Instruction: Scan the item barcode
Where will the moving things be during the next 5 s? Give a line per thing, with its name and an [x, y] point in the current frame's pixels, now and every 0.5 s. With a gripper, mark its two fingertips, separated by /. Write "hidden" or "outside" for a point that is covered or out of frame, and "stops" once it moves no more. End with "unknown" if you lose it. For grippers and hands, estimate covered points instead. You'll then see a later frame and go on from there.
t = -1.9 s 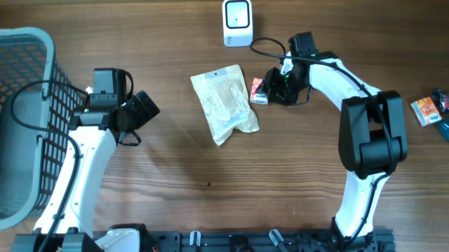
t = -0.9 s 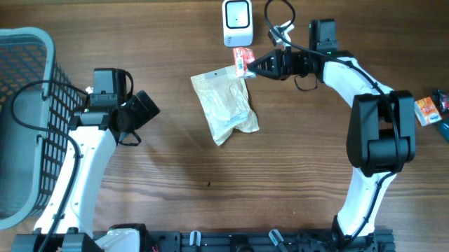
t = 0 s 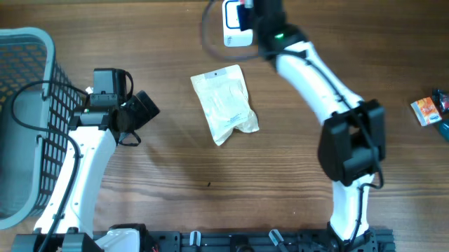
small red and white packet: [247, 4] [240, 5] hidden [445, 111] hidden [445, 113] stops
robot's right gripper: outside [238, 14]/[238, 13] [391, 17]/[392, 17] [445, 79]/outside [260, 66]/[282, 65] [205, 131]/[228, 109] [240, 105]/[241, 104] [235, 88]/[236, 88] [241, 103]/[255, 106] [241, 105]/[259, 107] [240, 114]/[240, 114]

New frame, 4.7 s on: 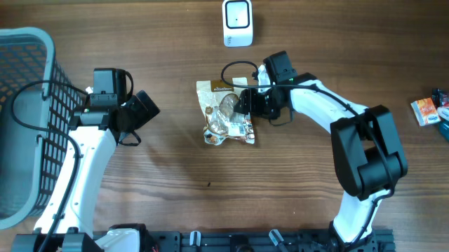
white snack pouch with printed front: [226, 112] [234, 109] [283, 94] [288, 91] [266, 86] [230, 87] [222, 123] [222, 123] [226, 117] [229, 110] [233, 108]
robot's left gripper: [122, 129]/[150, 108] [122, 129]/[150, 108] [122, 129]/[150, 108] [122, 129]/[150, 108] [122, 129]/[150, 108] [122, 129]/[150, 108] [122, 130]/[150, 108] [162, 119]/[188, 102] [207, 129]/[227, 120] [221, 116]/[221, 116] [224, 117]/[224, 117]
robot's right gripper: [235, 110]/[252, 113] [249, 108]/[250, 108] [276, 89]/[302, 87] [270, 114]/[297, 100] [292, 97]/[293, 97] [225, 101]/[226, 101] [264, 112]/[282, 120] [262, 100]/[288, 107] [261, 100]/[287, 107] [247, 106]/[266, 115] [232, 105]/[236, 110]

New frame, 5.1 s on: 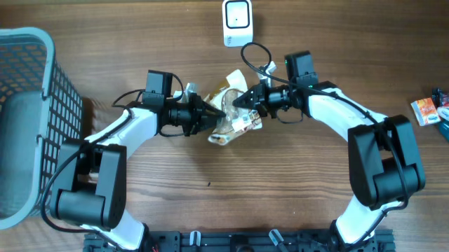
white snack pouch with printed front: [234, 108] [263, 93] [265, 106] [256, 121] [254, 121] [254, 114] [244, 51] [238, 17] [359, 54] [408, 83] [405, 84]
robot's left gripper: [223, 119]/[225, 116] [206, 114]/[216, 101] [177, 127]/[192, 113] [173, 131]/[190, 115] [172, 132]/[192, 115] stops
robot's right gripper: [234, 104]/[235, 106] [268, 93]/[268, 93] [269, 111]/[269, 111] [238, 126]/[268, 113] [247, 116]/[271, 115] [256, 118]/[257, 119] [250, 7]/[251, 9] [242, 2]/[243, 4] [430, 26]/[432, 29] outside [374, 107]/[385, 119]

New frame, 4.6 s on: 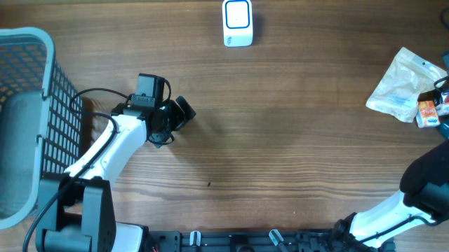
white snack pouch with printed front: [405, 85] [405, 84] [407, 84] [412, 84] [417, 83] stops
small orange packet: [427, 114] hidden hidden hidden [444, 113] stops
robot's left gripper: [170, 134]/[193, 113] [170, 134]/[193, 113] [170, 134]/[193, 113] [170, 134]/[193, 113] [170, 133]/[193, 113] [170, 134]/[193, 113] [170, 133]/[193, 113] [170, 133]/[193, 113] [170, 133]/[193, 113] [170, 133]/[193, 113] [164, 118]/[193, 106]
robot's right gripper: outside [374, 109]/[384, 120] [409, 103]/[409, 103] [443, 37]/outside [336, 126]/[363, 149] [307, 114]/[332, 124] [311, 132]/[337, 129] [322, 130]/[362, 125] [329, 128]/[369, 127] stops

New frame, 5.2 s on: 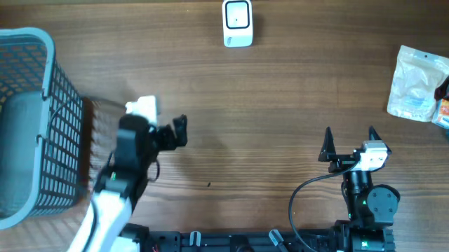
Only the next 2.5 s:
robot's left gripper: [152, 120]/[184, 118] [122, 136]/[156, 132] [113, 136]/[149, 131] stops

